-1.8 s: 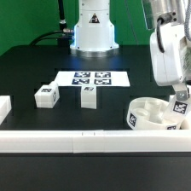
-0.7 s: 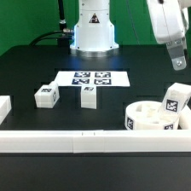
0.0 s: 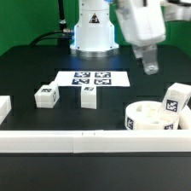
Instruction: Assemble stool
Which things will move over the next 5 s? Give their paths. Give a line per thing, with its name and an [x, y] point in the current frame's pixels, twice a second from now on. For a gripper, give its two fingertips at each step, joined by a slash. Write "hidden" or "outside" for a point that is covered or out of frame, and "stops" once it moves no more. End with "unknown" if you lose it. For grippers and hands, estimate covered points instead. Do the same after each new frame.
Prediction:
gripper: [138, 68]/[145, 72] [129, 70]/[138, 74] [122, 75]/[150, 76] [118, 77]/[156, 76] [105, 83]/[143, 79] [88, 86]/[125, 83] [70, 90]/[104, 88] [69, 92]/[101, 91] [72, 92]/[102, 90] [73, 95]/[102, 93] [71, 96]/[100, 100]

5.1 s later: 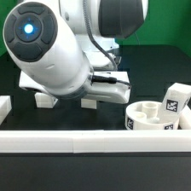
white tagged stool leg: [174, 102] [174, 102] [178, 104] stops
white tagged stool leg: [89, 95] [89, 95] hidden hidden [94, 82] [98, 77] [103, 74] [108, 74] [114, 76] [133, 79] [145, 82]
gripper: [71, 96]/[99, 99] [73, 93]/[101, 96] [80, 98]/[96, 99] [80, 96]/[94, 97] [85, 81]/[100, 82] [88, 86]/[104, 87] [93, 76]/[111, 76] [100, 67]/[119, 66] [107, 70]/[127, 70] [122, 71]/[141, 71] [146, 75]/[162, 75]

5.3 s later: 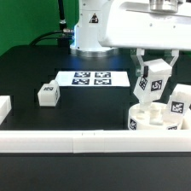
white tagged stool leg: [152, 84] [147, 85] [144, 88] [146, 90] [147, 93] [147, 94] [147, 95] stops
gripper: [146, 76]/[162, 76] [133, 76]/[149, 77] [138, 80]/[154, 80] [140, 82]/[155, 82] [142, 85]/[156, 86] [140, 90]/[154, 90] [136, 90]/[159, 91] [134, 70]/[164, 70] [133, 71]/[163, 71] [133, 75]/[161, 72] [139, 80]/[156, 73]

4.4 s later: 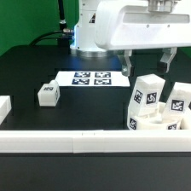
round white stool seat: [155, 119] [155, 119] [155, 119] [155, 119] [155, 119] [154, 119] [153, 119] [150, 119] [148, 119] stops
white tagged stool leg: [178, 102] [178, 102] [178, 102] [178, 102] [178, 102] [178, 102] [176, 103] [172, 104] [169, 105] stops
white tagged stool leg: [146, 97] [146, 97] [146, 97] [146, 97] [146, 97] [146, 97] [144, 97] [141, 97] [138, 97] stops
gripper: [132, 75]/[159, 72] [136, 78]/[158, 73] [140, 82]/[149, 73] [154, 87]/[144, 77] [157, 91]/[139, 79] [151, 89]/[140, 82] [143, 89]/[139, 83] [134, 87]/[140, 82] [130, 86]/[142, 83] [129, 84]/[147, 85] [129, 83]/[148, 86]

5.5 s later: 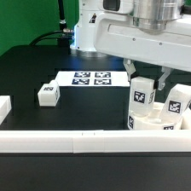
round white stool seat: [155, 119] [156, 121] stops
white tagged stool leg: [177, 104] [177, 106] [178, 108] stops
white tagged stool leg: [141, 97] [140, 98] [139, 99] stops
gripper: [137, 83]/[155, 87] [137, 84]/[150, 90] [141, 85]/[146, 91] [143, 87]/[140, 92] [147, 88]/[136, 92] [154, 81]/[136, 88] [154, 68]/[146, 74] [149, 68]/[167, 72] [143, 70]/[173, 70] [139, 71]/[178, 69] [132, 74]/[170, 70]

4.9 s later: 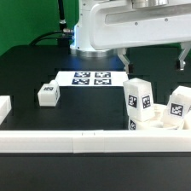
round white stool seat: [156, 122] [156, 122] [156, 122] [156, 122] [156, 122] [156, 122] [154, 118] [154, 117] [154, 117] [154, 117] [153, 116]
white tagged stool leg: [179, 107] [179, 107] [179, 107] [179, 107] [178, 107] [178, 107] [177, 98] [177, 96] [176, 94] [174, 93] [171, 93]
white tagged stool leg: [139, 100] [139, 100] [139, 100] [140, 100] [141, 100] [141, 101] [149, 101] [154, 101] [159, 101] [161, 101] [161, 101]
gripper: [133, 73]/[173, 69] [131, 79]/[164, 73] [131, 86]/[156, 78] [128, 96]/[152, 87] [133, 93]/[146, 89] [132, 93]/[150, 91] [142, 91]/[160, 93] [145, 90]/[160, 94] [159, 91]/[165, 95] [163, 91]/[164, 95] [166, 92]/[159, 96]

